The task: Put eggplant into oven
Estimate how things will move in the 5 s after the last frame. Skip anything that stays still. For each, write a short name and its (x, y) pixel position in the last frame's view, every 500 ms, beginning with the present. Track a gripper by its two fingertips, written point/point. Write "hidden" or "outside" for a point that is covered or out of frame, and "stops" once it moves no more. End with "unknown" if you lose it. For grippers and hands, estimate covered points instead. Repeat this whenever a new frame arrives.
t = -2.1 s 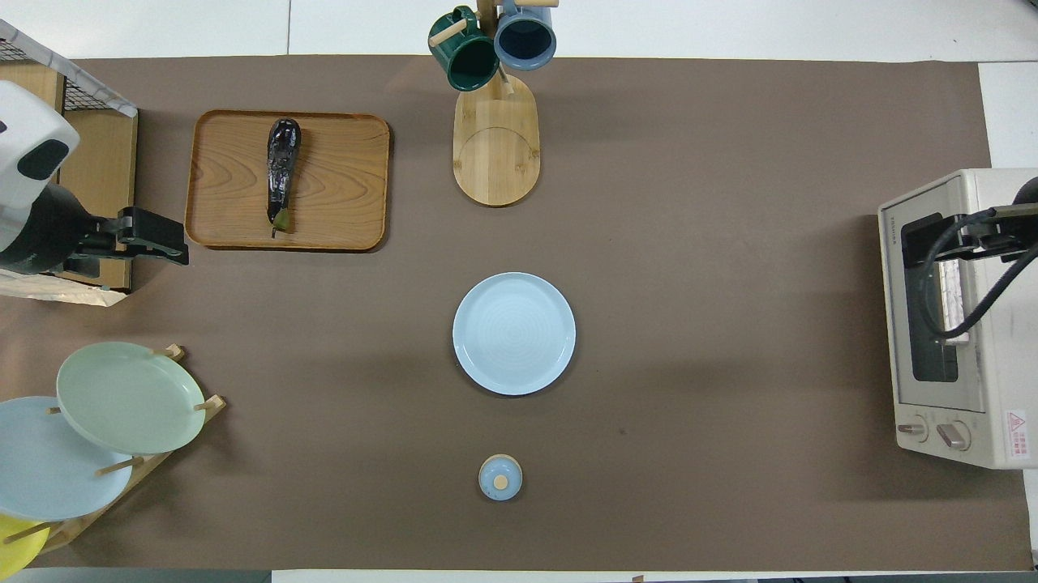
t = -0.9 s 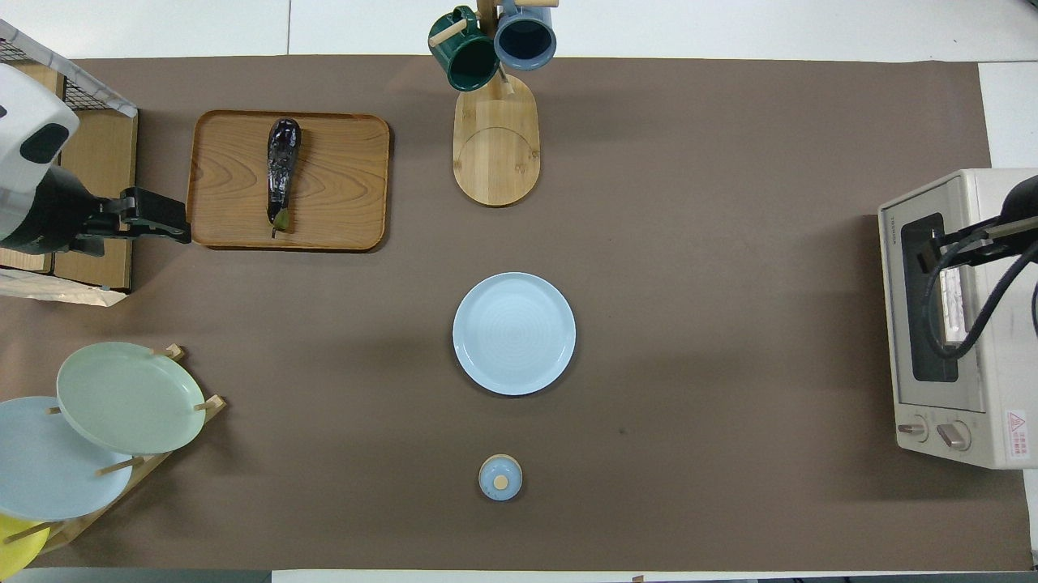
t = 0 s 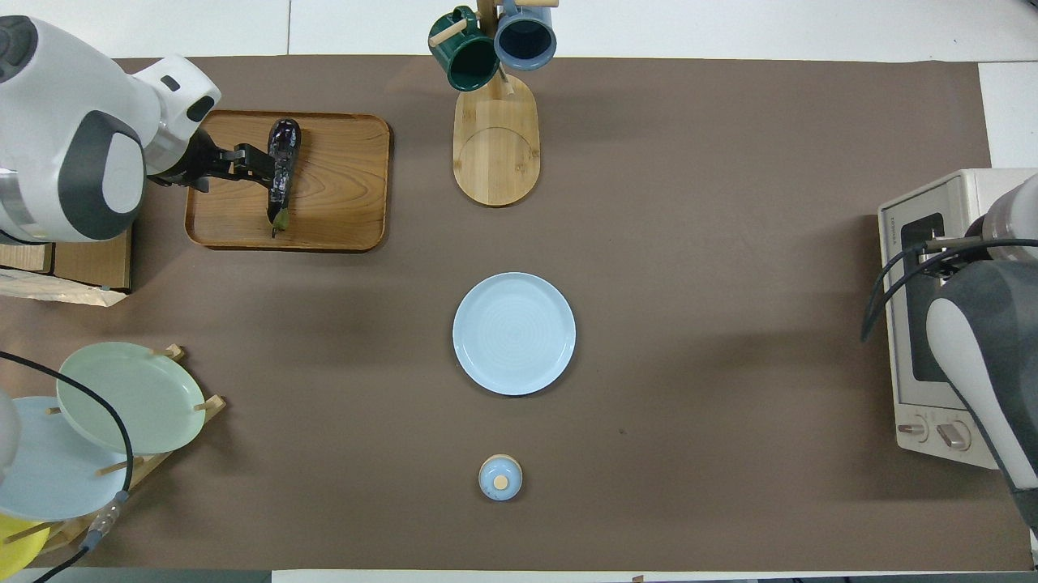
dark purple eggplant: (282, 175) (282, 175) (282, 175) (279, 174) (274, 174) (280, 179) (414, 246) (509, 334) stops
oven door with glass window: (931, 296) (931, 296) (931, 296) (882, 296) (849, 302) (840, 304) stops
robot's left gripper: (263, 178)/(202, 182) (290, 171)/(236, 170) (292, 174)/(241, 168) (290, 179)/(252, 174) (282, 177)/(263, 175) (287, 184)/(265, 185) (443, 248)/(420, 252) (514, 331)/(494, 335) (515, 342)/(494, 345) (514, 323)/(456, 334) (332, 228)/(267, 238)
robot's right gripper: (953, 269)/(952, 269) (950, 282)/(949, 282) (933, 283)/(932, 283) (844, 288)/(843, 288) (793, 294)/(792, 295) (779, 300)/(778, 300) (755, 293)/(744, 294) (775, 288)/(716, 294) (770, 285)/(708, 293) (763, 279)/(701, 288) (672, 277)/(608, 286)

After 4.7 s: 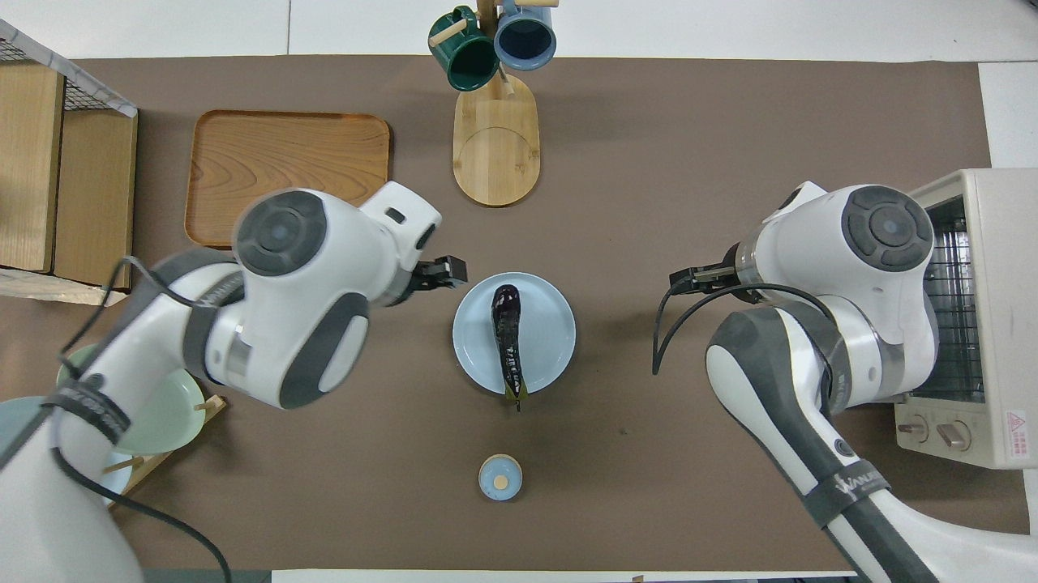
dark purple eggplant: (509, 342) (509, 342) (509, 342) (509, 342) (515, 341) (565, 310) hidden hidden hidden (926, 293) (933, 297)
light blue plate: (514, 332) (514, 332) (514, 332) (514, 332) (520, 332) (558, 309) (679, 282) hidden (913, 291) (918, 296) (927, 300)
robot's left gripper: (447, 276)/(385, 287) (269, 220)/(200, 227) (205, 252)/(128, 255) (205, 254)/(128, 257) (205, 254)/(128, 257) (194, 252)/(115, 255) (160, 262)/(74, 264) (169, 255)/(84, 258) stops
robot's right gripper: (746, 279)/(684, 286) (582, 283)/(516, 292) (466, 308)/(407, 315) (473, 318)/(438, 322) (479, 330)/(457, 333) (496, 321)/(494, 321) (615, 279)/(614, 279) (763, 310)/(761, 310) (858, 316)/(856, 317) (863, 323)/(861, 323) (877, 326)/(875, 327)

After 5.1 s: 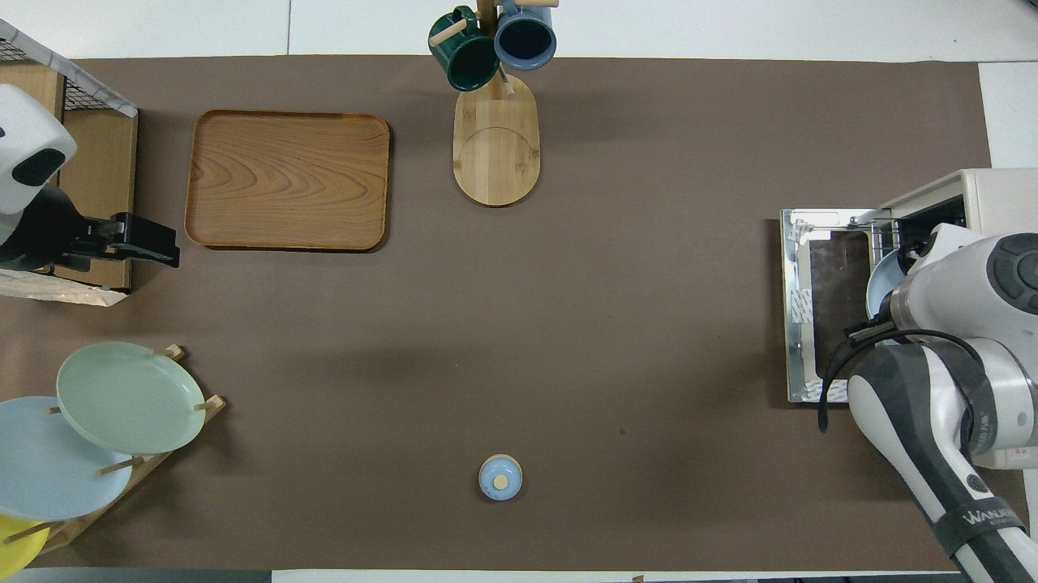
dark purple eggplant: (936, 298) (925, 310) (920, 315) hidden (924, 319) (924, 319) (924, 319) (924, 319) (936, 319) hidden hidden
oven door with glass window: (840, 304) (840, 304) (840, 304) (840, 304) (840, 304) (840, 304) (840, 304) (840, 303) (864, 300) (906, 297) (927, 296)
robot's right gripper: (877, 327)/(873, 328) (886, 329)/(869, 335) (891, 324)/(869, 332) (808, 302)/(802, 304) (767, 298)/(766, 298) (762, 311)/(762, 311) (777, 317)/(777, 317) (779, 315)/(778, 316) (816, 291)/(815, 291) (910, 277)/(910, 278) (946, 300)/(944, 300)

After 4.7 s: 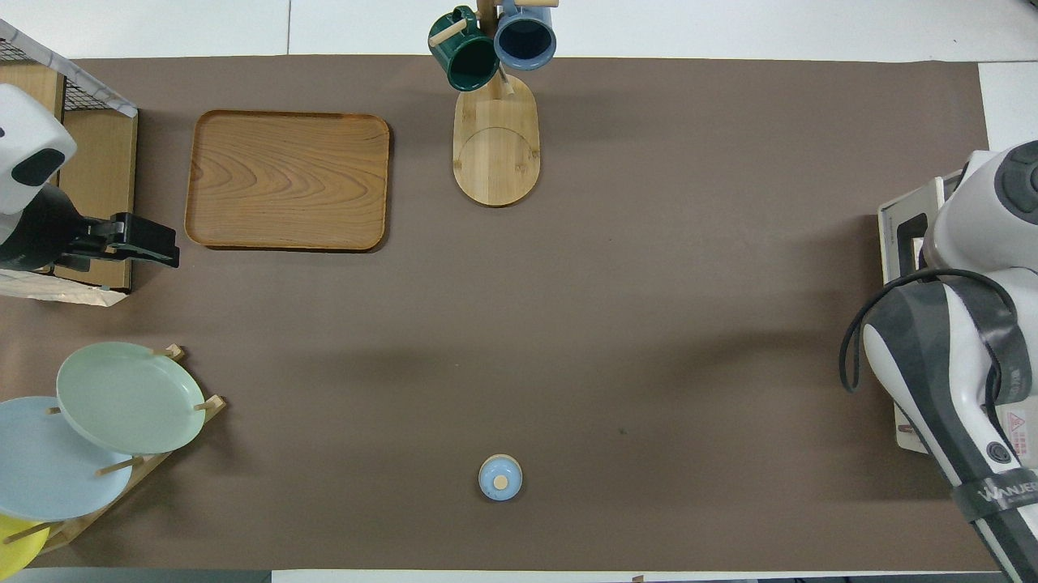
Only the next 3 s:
robot's right gripper: (935, 283)/(934, 284) (961, 309)/(947, 313) (995, 295)/(926, 308) (986, 279)/(903, 290) (982, 279)/(898, 287) (986, 275)/(902, 284) (991, 271)/(906, 279)

